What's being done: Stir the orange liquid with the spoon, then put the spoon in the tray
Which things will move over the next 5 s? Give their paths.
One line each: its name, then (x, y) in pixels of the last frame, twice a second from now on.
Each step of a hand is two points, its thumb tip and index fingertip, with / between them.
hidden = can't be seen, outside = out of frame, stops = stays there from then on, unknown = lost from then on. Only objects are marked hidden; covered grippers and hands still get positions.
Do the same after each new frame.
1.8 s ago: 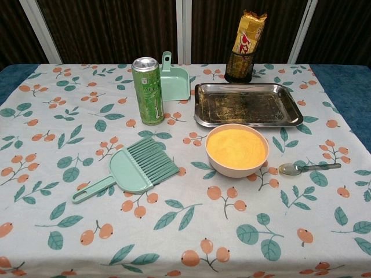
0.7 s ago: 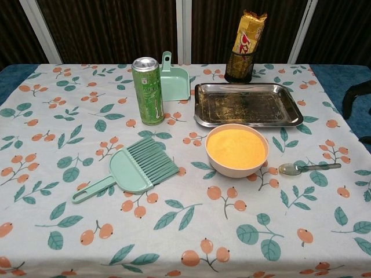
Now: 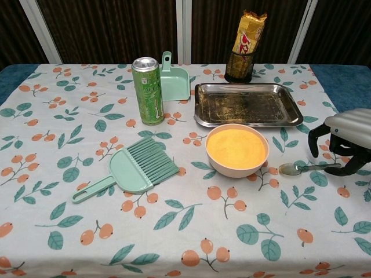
translucent plastic spoon: (308, 169) (308, 169) (309, 171) (304, 145) (263, 144) (243, 143) (243, 143) (243, 143) (242, 143) (245, 123) (243, 121)
five-fingered robot hand: (325, 170)/(316, 156) (320, 172)/(311, 162) (318, 172)/(312, 165) (312, 145)/(310, 140) (273, 141)/(269, 136) (257, 138)/(244, 128) (257, 138)/(240, 126) (254, 139)/(243, 132) (252, 138)/(245, 133) (254, 117)/(248, 114) (251, 109)/(242, 107)

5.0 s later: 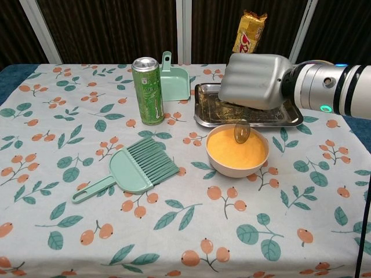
translucent plastic spoon: (244, 120) (234, 138) (243, 115) (241, 130) (239, 138) (242, 127) (242, 124) (238, 131) (236, 114) (241, 120) (240, 126)
five-fingered robot hand: (252, 108)/(243, 105) (242, 128)/(234, 124) (251, 104)/(242, 102) (247, 119)/(237, 116) (245, 127)/(236, 123) (250, 118)/(242, 114) (250, 115)/(242, 112) (244, 119)/(234, 117) (243, 103)/(233, 101) (246, 110)/(237, 107) (246, 116)/(236, 113)

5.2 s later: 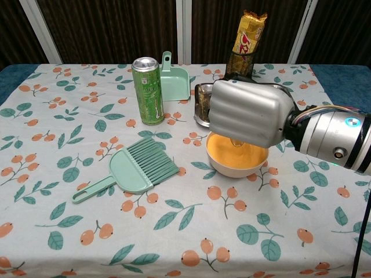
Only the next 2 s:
translucent plastic spoon: (239, 129) (243, 97) (254, 93) (257, 104) (257, 104)
five-fingered robot hand: (245, 119)/(235, 116) (252, 90)/(243, 86) (266, 87)/(260, 82) (272, 98)/(265, 87) (279, 91)/(270, 74)

